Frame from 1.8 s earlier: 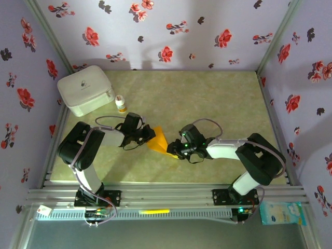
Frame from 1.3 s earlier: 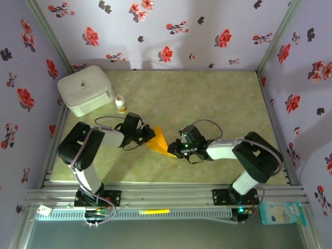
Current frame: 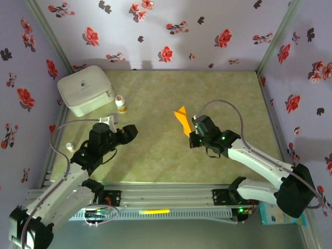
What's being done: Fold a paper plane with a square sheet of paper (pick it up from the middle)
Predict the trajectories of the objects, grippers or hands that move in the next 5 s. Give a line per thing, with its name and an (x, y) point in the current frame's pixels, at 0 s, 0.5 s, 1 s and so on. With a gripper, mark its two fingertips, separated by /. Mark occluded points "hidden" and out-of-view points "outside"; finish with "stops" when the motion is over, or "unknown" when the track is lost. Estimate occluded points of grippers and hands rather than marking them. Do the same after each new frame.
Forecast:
orange folded paper: (184, 121) (195, 117) (197, 118) (195, 116) (190, 119) (177, 133) (173, 136) (173, 137) stops
robot's left gripper: (127, 129)/(136, 127) (117, 136)/(130, 130) (119, 139)/(130, 131) (117, 140)/(129, 133) (108, 138)/(122, 130) (105, 140)/(120, 133) (119, 141)/(130, 134) (134, 140)/(139, 136) (134, 138)/(139, 134) (134, 136)/(139, 133) (137, 133)/(141, 130)
robot's right gripper: (193, 136)/(193, 136) (201, 134)/(201, 134) (200, 133)/(200, 133) (201, 131)/(201, 131) (197, 131)/(197, 131) (178, 149)/(180, 147) (179, 139)/(184, 138) (174, 143)/(175, 143) (174, 145)/(174, 145) stops

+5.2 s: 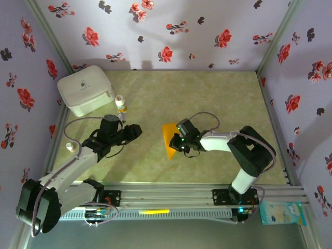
orange folded paper: (171, 139) (172, 139) (172, 139) (172, 139) (174, 144) (173, 147) (174, 148) (174, 148) (173, 146) stops
robot's left gripper: (137, 133)/(142, 130) (140, 133)/(144, 131) (163, 128)/(165, 127) (169, 133)/(169, 133) (168, 138)/(168, 138) (169, 141)/(169, 141) (169, 142)/(169, 142) (169, 142)/(169, 142) (169, 133)/(170, 133) (169, 135)/(170, 134) (168, 138)/(168, 138)
robot's right gripper: (171, 146)/(171, 146) (171, 146)/(172, 146) (171, 146)/(172, 147) (171, 146)/(172, 147) (185, 135)/(189, 138) (186, 140)/(190, 143) (183, 144)/(187, 147) (181, 142)/(183, 144) (182, 142)/(182, 142) stops

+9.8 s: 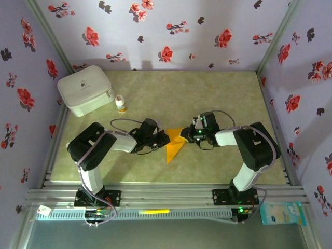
robot's left gripper: (170, 141)/(170, 141) (165, 133)/(169, 133) (170, 145)/(177, 148) (170, 148)/(177, 153) (170, 148)/(175, 152) (171, 149)/(173, 151) (171, 149)/(172, 150) (171, 150)/(173, 151) (174, 150)/(174, 150) stops
robot's right gripper: (180, 135)/(180, 136) (183, 133)/(183, 133) (184, 133)/(184, 133) (184, 134)/(184, 134) (184, 134)/(184, 134) (184, 135)/(184, 135) (186, 132)/(188, 136) (195, 133)/(199, 138) (195, 134)/(198, 138) (189, 135)/(191, 138) (180, 139)/(180, 139)

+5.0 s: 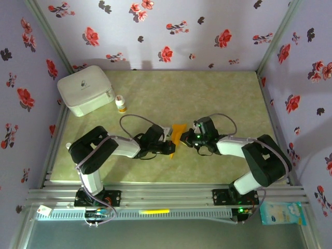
robot's right gripper: (180, 139)/(180, 139) (175, 136)/(176, 136) (177, 137)/(177, 137) (178, 137)/(178, 137) (179, 138)/(179, 138) (180, 135)/(181, 136) (180, 137)/(181, 137) (179, 137)/(179, 137) (181, 132)/(181, 132) (177, 134)/(177, 134) (176, 136)/(177, 136)

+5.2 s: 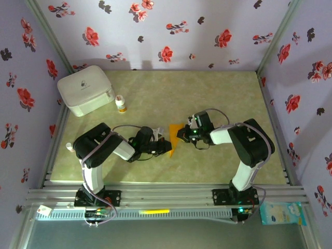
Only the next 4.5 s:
robot's left gripper: (174, 148)/(174, 148) (174, 148)/(174, 148) (173, 151)/(173, 151) (172, 154)/(172, 154) (172, 156)/(172, 156) (171, 159)/(171, 159) (165, 161)/(167, 160) (172, 144)/(173, 144) (175, 145)/(175, 145) (173, 147)/(173, 147)

